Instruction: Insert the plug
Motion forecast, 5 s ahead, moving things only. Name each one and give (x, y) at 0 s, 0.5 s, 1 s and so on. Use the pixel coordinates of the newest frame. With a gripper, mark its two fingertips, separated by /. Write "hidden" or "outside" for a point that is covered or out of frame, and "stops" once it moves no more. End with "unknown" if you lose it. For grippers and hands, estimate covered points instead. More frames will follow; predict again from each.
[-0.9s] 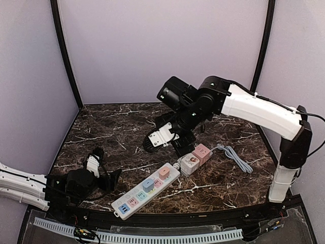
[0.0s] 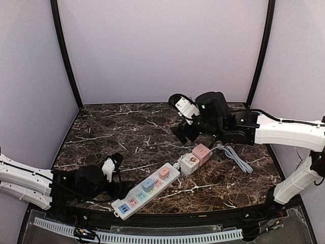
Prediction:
white power strip with pastel sockets and plugs: (146, 191) (146, 191) (146, 191) (149, 184) (153, 171) (154, 162) stops
left gripper: (135, 183)/(123, 182) (144, 188)/(133, 183) (152, 191)/(142, 184) (155, 186)/(144, 179) (160, 172)/(148, 166) (164, 162)/(151, 156) (153, 151)/(144, 144) (116, 135)/(112, 130) (90, 134)/(87, 131) (88, 137)/(84, 135) (88, 137)/(84, 135)
right gripper: (172, 129)/(181, 125) (185, 126)/(197, 125) (193, 122)/(206, 124) (196, 122)/(208, 124) (197, 123)/(208, 124) (198, 122)/(209, 123) (207, 116)/(216, 118) (228, 115)/(233, 117) (238, 129)/(243, 131) stops

